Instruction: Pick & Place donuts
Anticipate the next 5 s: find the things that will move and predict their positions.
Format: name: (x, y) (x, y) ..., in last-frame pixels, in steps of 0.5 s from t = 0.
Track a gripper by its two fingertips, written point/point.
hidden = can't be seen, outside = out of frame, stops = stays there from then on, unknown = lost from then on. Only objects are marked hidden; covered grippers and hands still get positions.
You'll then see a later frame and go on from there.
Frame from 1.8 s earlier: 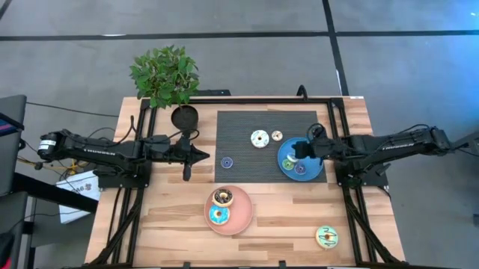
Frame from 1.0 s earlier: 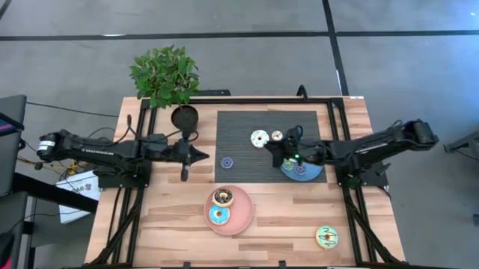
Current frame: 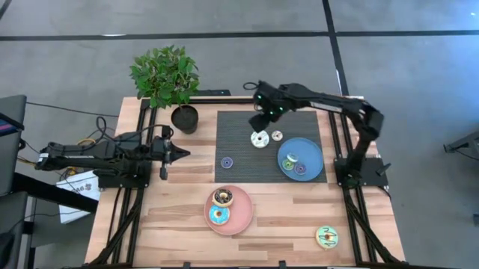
robot's right gripper: (260, 125)/(265, 121) (260, 133)/(269, 126) (258, 133)/(266, 125) (260, 136)/(268, 128) (258, 136)/(266, 128) (259, 136)/(267, 128) (257, 143)/(265, 134) (258, 139)/(262, 135) (257, 138)/(260, 136) (257, 135)/(259, 133) (253, 140)/(256, 138)

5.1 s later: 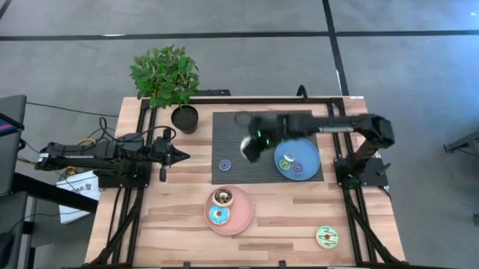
large white sprinkled donut: (249, 148) (247, 186) (240, 208) (240, 204) (240, 202) (242, 202) (242, 201) (239, 203) (241, 203) (240, 202) (237, 201)
robot's right gripper: (251, 146)/(254, 143) (247, 183)/(249, 180) (239, 204)/(241, 201) (240, 202)/(242, 199) (240, 202)/(244, 197) (243, 202)/(250, 193) (243, 201)/(249, 194) (239, 203)/(243, 196) (241, 204)/(249, 193) (241, 204)/(248, 193) (243, 198)/(251, 187)

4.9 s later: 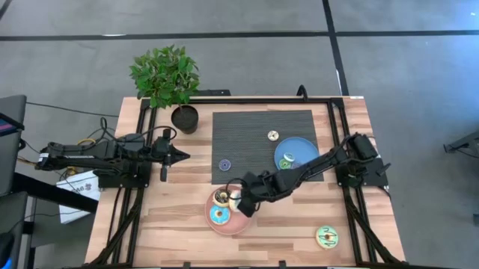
robot's left gripper: (190, 155)/(190, 155) (190, 154)/(190, 154) (192, 155)/(192, 155) (207, 156)/(207, 156) (224, 151)/(224, 152) (228, 151)/(230, 161) (224, 157)/(229, 167) (225, 159)/(229, 166) (230, 157)/(232, 163) (263, 136)/(266, 142) (289, 141)/(292, 147)
robot's right gripper: (243, 200)/(251, 188) (253, 193)/(261, 181) (265, 191)/(275, 180) (276, 209)/(282, 201) (295, 196)/(296, 193) (314, 171)/(314, 170) (318, 166)/(318, 166) stops

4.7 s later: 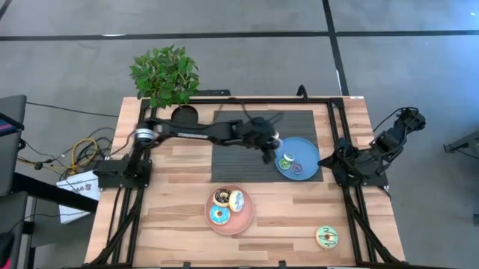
robot's left gripper: (275, 140)/(278, 146) (295, 143)/(298, 149) (290, 145)/(293, 151) (286, 145)/(290, 152) (285, 144)/(291, 155) (283, 137)/(289, 147) (276, 131)/(276, 132) (251, 145)/(251, 145) (228, 151)/(228, 151) (200, 159)/(200, 159) (190, 161)/(190, 161)
robot's right gripper: (318, 164)/(318, 164) (318, 164)/(318, 164) (318, 164)/(318, 164) (318, 163)/(318, 163) (318, 163)/(318, 163) (318, 163)/(318, 163) (318, 163)/(318, 163) (318, 163)/(318, 163) (318, 161)/(318, 161) (316, 159)/(316, 159) (305, 155)/(305, 155)

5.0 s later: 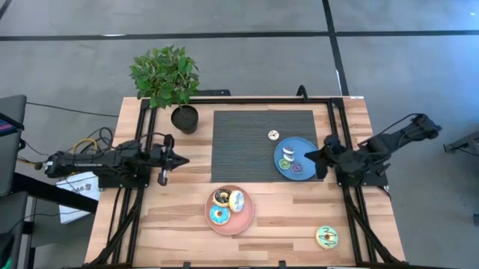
small white donut with dark drizzle: (274, 135) (274, 135) (274, 135) (274, 135) (274, 135) (275, 134) (275, 132) hidden (305, 152) stops
robot's right gripper: (305, 155)/(305, 155) (281, 142)/(281, 142) (267, 123)/(268, 122) (264, 131)/(274, 126) (268, 138)/(279, 131) (270, 137)/(277, 133) (276, 131)/(281, 128) (300, 147)/(306, 146) (301, 152)/(309, 150) (301, 154)/(311, 148) (299, 155)/(308, 151)

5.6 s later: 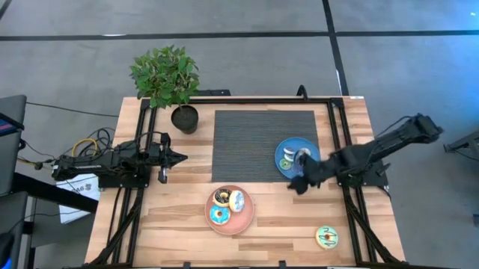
large mint green donut: (326, 237) (326, 237) (326, 237) (326, 237) (326, 237) hidden hidden (231, 233) hidden hidden hidden
robot's right gripper: (288, 187)/(294, 182) (305, 214)/(310, 208) (323, 233)/(333, 226) (323, 243)/(333, 235) (318, 245)/(327, 235) (319, 245)/(325, 239) (298, 243)/(300, 241) (239, 241)/(239, 240) (223, 229)/(223, 228) (231, 222)/(232, 221) (229, 219)/(234, 215)

